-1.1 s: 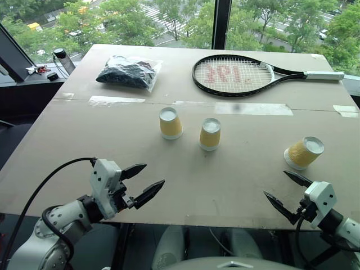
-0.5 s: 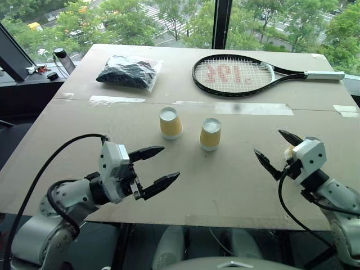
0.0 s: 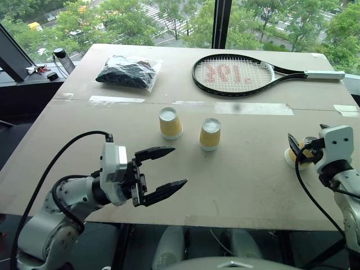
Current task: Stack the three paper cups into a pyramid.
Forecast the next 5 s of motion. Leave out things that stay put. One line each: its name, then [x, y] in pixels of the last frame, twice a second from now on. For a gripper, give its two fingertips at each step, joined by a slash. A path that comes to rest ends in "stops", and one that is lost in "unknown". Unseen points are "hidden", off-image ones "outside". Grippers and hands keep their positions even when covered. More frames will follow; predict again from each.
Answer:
yellow paper cup: [303, 154] [304, 154] [288, 151] [251, 144] [244, 141] [247, 142] stops
yellow paper cup: [210, 134] [210, 134] [209, 134] [206, 134] [207, 134] [210, 134] [210, 134] [213, 138] [219, 140] [226, 140] [224, 141]
left gripper: [175, 148]/[187, 180] [174, 160]/[182, 194] [171, 162]/[178, 196] [166, 163]/[175, 195] [164, 156]/[177, 184] [175, 130]/[191, 149] [200, 120]/[215, 139] [211, 124]/[223, 140] [218, 126]/[227, 142] [226, 125]/[234, 142] [207, 118]/[218, 136]
right gripper: [320, 124]/[288, 133] [322, 137]/[295, 140] [298, 136]/[278, 141] [260, 127]/[241, 139] [254, 123]/[235, 141] [266, 131]/[248, 157] [283, 151]/[261, 175] [294, 159]/[269, 182] [297, 162]/[271, 184] [299, 164]/[272, 186] [293, 163]/[268, 186]

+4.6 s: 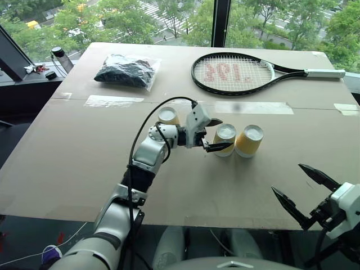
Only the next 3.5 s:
yellow paper cup: [170, 124] [170, 123] [170, 122] [170, 121] [209, 118] [242, 117] [248, 118] [246, 119]
left gripper: [223, 121]/[233, 143] [203, 118]/[214, 134] [183, 114]/[194, 125] [167, 111]/[178, 118] [209, 106]/[217, 117] [244, 102]/[251, 118] [247, 100]/[254, 118] [214, 89]/[224, 111]
right gripper: [298, 164]/[271, 186] [292, 163]/[267, 186] [286, 161]/[263, 186] [281, 160]/[260, 186] [287, 164]/[263, 187] [294, 168]/[267, 189] [298, 170]/[269, 190] [298, 163]/[271, 182]

